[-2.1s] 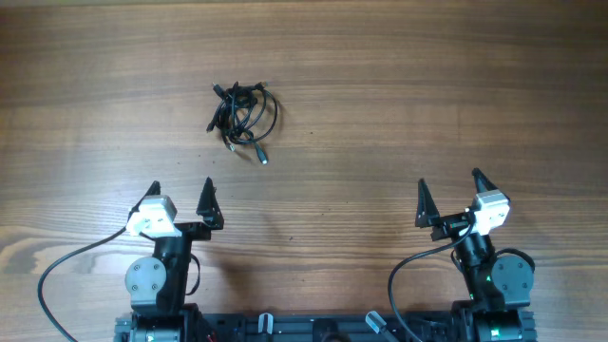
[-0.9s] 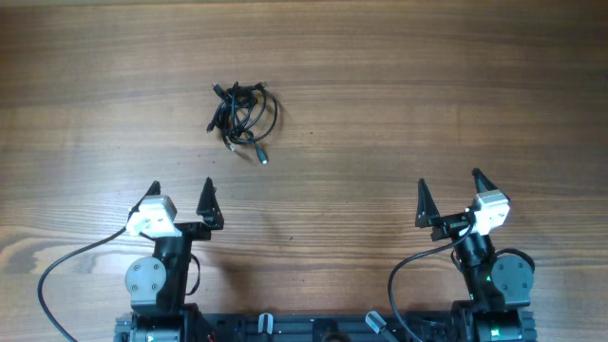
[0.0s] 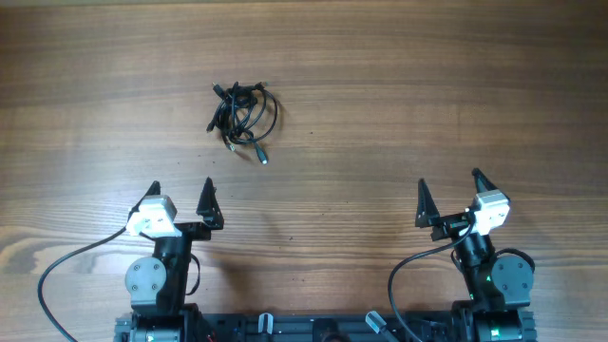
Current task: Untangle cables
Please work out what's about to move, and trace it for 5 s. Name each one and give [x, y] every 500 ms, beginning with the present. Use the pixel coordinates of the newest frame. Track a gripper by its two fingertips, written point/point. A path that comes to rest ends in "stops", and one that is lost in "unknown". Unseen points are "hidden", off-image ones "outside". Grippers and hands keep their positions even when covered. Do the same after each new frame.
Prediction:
tangled black cables: [242, 116] [242, 116] [242, 116] [242, 116] [242, 116] [242, 116] [257, 125] [274, 150] [293, 151] [315, 157] [344, 175]
robot's left gripper: [159, 183]/[207, 180] [153, 175]/[204, 175] [138, 176]/[195, 176] [194, 112]/[217, 103] [228, 99]/[251, 94] [229, 100]/[247, 97] [243, 103]/[243, 103] [264, 128]/[264, 127] [281, 133]/[281, 133] [311, 146]/[311, 146] [329, 165]/[329, 165]
robot's right gripper: [422, 181]/[473, 170] [422, 181]/[472, 170] [422, 181]/[472, 170] [422, 181]/[472, 170] [422, 181]/[472, 170] [422, 181]/[472, 170] [422, 181]/[472, 170] [423, 180]/[470, 171] [390, 172]/[416, 165] [343, 168]/[355, 179] [364, 180]/[365, 180]

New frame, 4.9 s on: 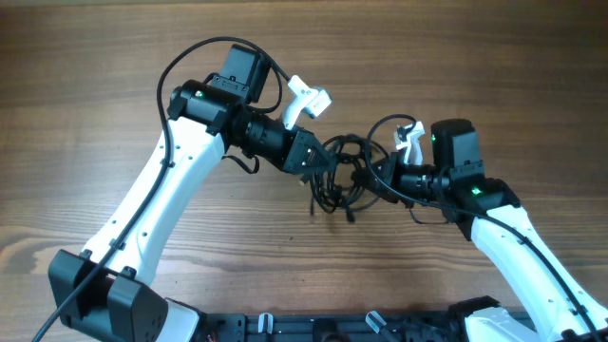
tangled black cables: [342, 176] [350, 172] [355, 167] [325, 165] [306, 170] [316, 170] [325, 169] stops
robot's left gripper: [335, 166]/[335, 166] [279, 146]/[279, 146] [222, 142]/[223, 141] [225, 149]/[225, 149] [215, 152]/[250, 136] [208, 152]/[245, 133] [211, 151]/[248, 132] [232, 144]/[269, 134] [261, 146]/[298, 144] stops
robot's right gripper: [354, 176]/[355, 177] [402, 184]/[404, 184] [414, 178]/[416, 179] [394, 168]/[414, 174] [320, 176]/[335, 174] [311, 190]/[322, 194] [343, 182]/[360, 189] [335, 170]/[346, 179] [341, 164]/[354, 172] [328, 161]/[363, 181] [328, 161]/[363, 181]

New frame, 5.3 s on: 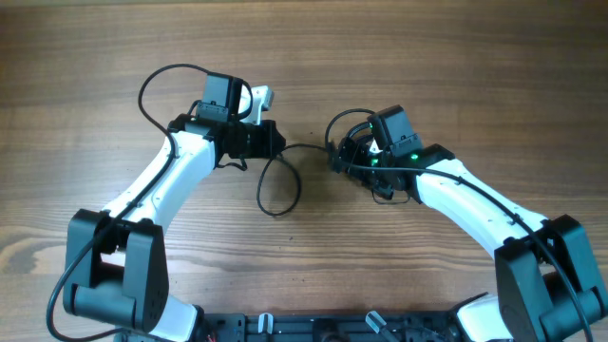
tangled black cables: [327, 169] [326, 166] [324, 167] [320, 173] [317, 170] [315, 170] [302, 171] [287, 173] [274, 174] stops
robot's left gripper: [280, 143]/[286, 143] [282, 140]/[286, 140] [279, 140]/[289, 140] [277, 140]/[291, 140] [277, 140]/[291, 140] [277, 140]/[291, 140] [277, 141]/[295, 141] [272, 142]/[272, 142] [253, 140]/[253, 140] stops
robot's right gripper: [328, 161]/[363, 181] [328, 156]/[331, 159] [328, 176]/[329, 177] [325, 179]/[326, 179] [322, 169]/[332, 174] [324, 170]/[326, 171] [307, 168]/[309, 169] [297, 163]/[299, 163] [327, 168]/[343, 175] [288, 181]/[300, 180] [289, 174]/[295, 174]

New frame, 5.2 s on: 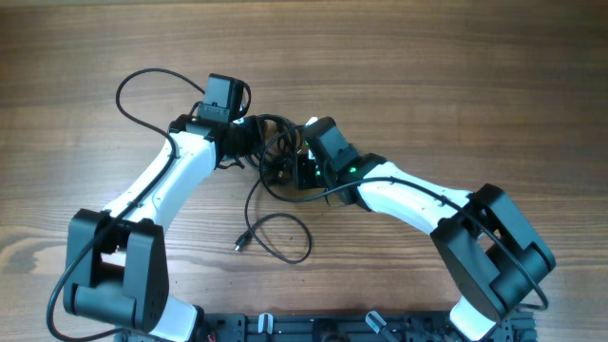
tangled black cables: [273, 171] [273, 169] [313, 169] [334, 163] [322, 177] [306, 191] [296, 197] [294, 196] [300, 193] [301, 209] [296, 219]
robot's left gripper: [252, 140]/[254, 140] [252, 140]/[254, 140] [266, 144]/[267, 144] [257, 142]/[258, 141] [226, 145]/[243, 139] [259, 146]/[295, 141] [291, 156]/[313, 144] [282, 167]/[304, 161] [274, 164]/[295, 159] [235, 144]/[267, 127] [229, 147]/[262, 130]
robot's right gripper: [291, 170]/[301, 169] [296, 166]/[298, 165] [338, 166]/[339, 166] [414, 155]/[415, 155] [325, 168]/[325, 168] [307, 149]/[307, 149] [307, 155]/[307, 155] [311, 132]/[311, 131] [385, 94]/[385, 94] [374, 151]/[374, 151] [339, 193]/[339, 193]

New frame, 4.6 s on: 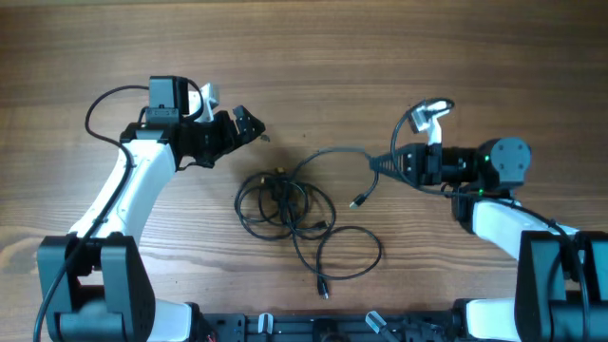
tangled black cables: [301, 214] [295, 221] [289, 226] [287, 227] [288, 228] [288, 227] [287, 223] [286, 222] [286, 222] [285, 221] [286, 216]
robot's right gripper: [372, 165]/[372, 165] [326, 203]/[326, 204] [285, 238]/[285, 238] [256, 242]/[272, 234] [271, 215]/[284, 214] [291, 221]/[296, 225] [287, 197]/[294, 207] [287, 200]/[292, 206] [283, 204]/[289, 212] [286, 208]/[287, 208] [283, 187]/[284, 187]

